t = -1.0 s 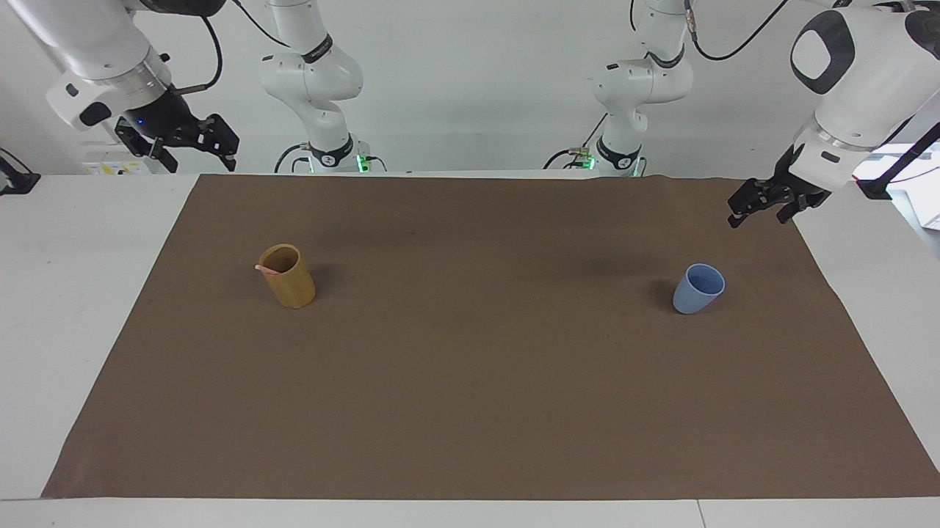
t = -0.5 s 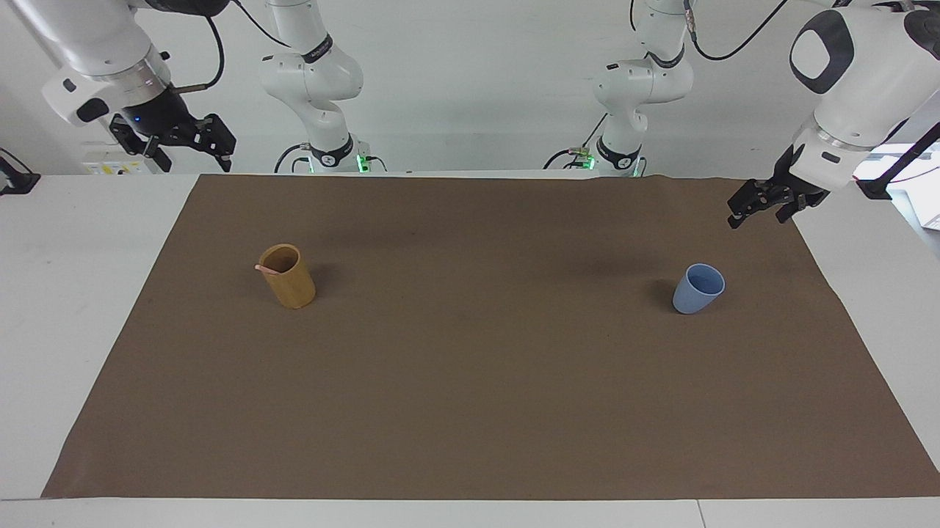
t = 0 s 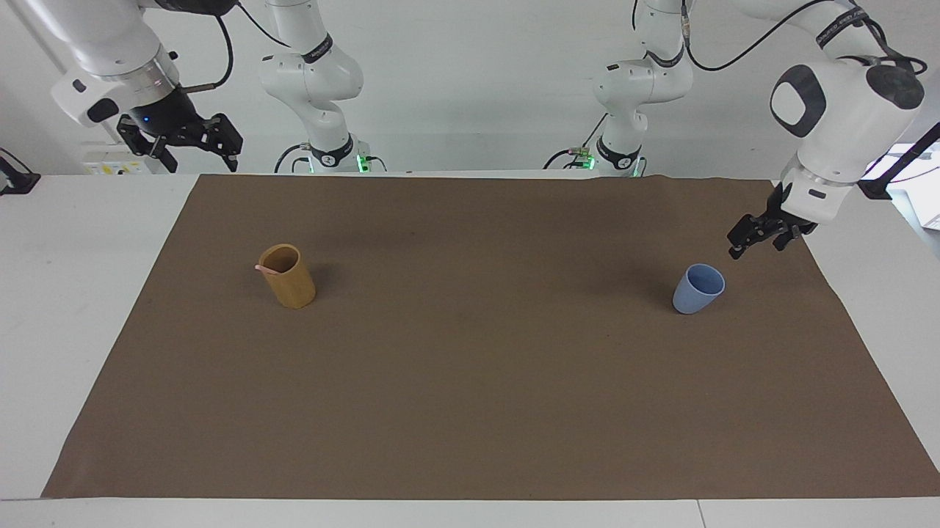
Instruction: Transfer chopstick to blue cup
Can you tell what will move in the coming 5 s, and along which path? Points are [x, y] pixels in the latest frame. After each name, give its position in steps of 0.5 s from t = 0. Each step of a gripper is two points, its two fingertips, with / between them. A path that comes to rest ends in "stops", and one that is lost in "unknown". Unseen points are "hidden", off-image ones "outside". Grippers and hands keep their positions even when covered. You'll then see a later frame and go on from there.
blue cup: [698, 289] [698, 289] [701, 289] [667, 298] [562, 299] [502, 287] [522, 286] stops
robot's left gripper: [736, 256]/[777, 247] [719, 272]/[756, 263] [713, 283]/[725, 279] [687, 292]/[689, 292] [573, 293]/[575, 293] [513, 279]/[515, 278] [536, 281]/[539, 280] [537, 282]/[561, 273] [592, 262]/[629, 246] [756, 229]/[804, 219] [761, 230]/[811, 222]
robot's right gripper: [176, 169]/[233, 169] [179, 170]/[235, 170] [181, 169]/[236, 169] [181, 170]/[236, 169] [191, 198]/[245, 194] [224, 250]/[272, 242] [239, 275]/[278, 269] [245, 280]/[280, 272] [252, 280]/[276, 275] [258, 278]/[275, 274] [264, 277]/[269, 275]

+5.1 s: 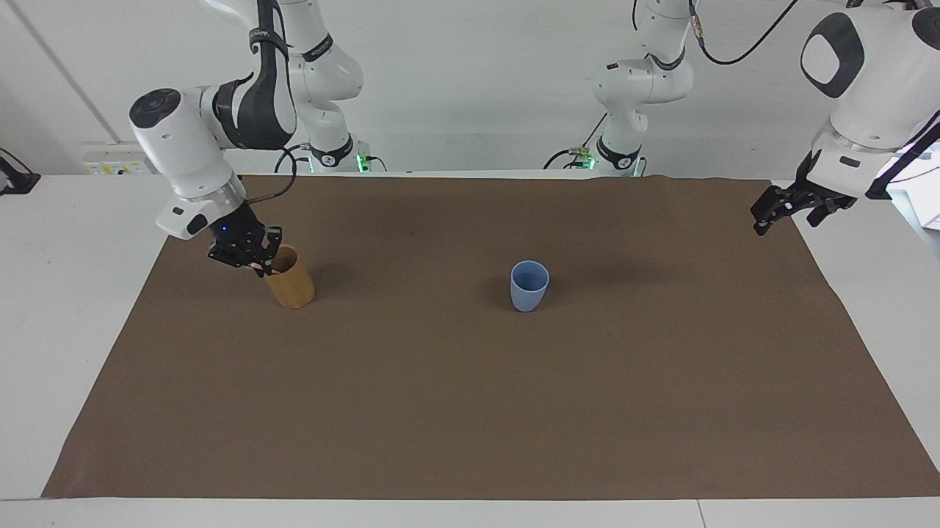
pink chopstick: [272, 277] [267, 214] [434, 204] [496, 229] [530, 253] [528, 265] [527, 292] stops
robot's left gripper: [763, 230]/[812, 221] [764, 230]/[813, 221] [764, 230]/[813, 221] [764, 230]/[813, 221] [764, 230]/[813, 221] [762, 230]/[811, 222] [760, 231]/[809, 222] [722, 243]/[767, 234] [658, 248]/[700, 239] [696, 234]/[742, 226] [736, 208]/[786, 202]
robot's right gripper: [264, 274]/[268, 273] [257, 214]/[263, 212] [421, 200]/[426, 198] [515, 239]/[520, 238] [529, 250]/[534, 249] [526, 255]/[533, 253] [492, 251]/[539, 239] [302, 236]/[363, 238] [176, 183]/[241, 183] [166, 174]/[228, 173] [163, 164]/[221, 164]

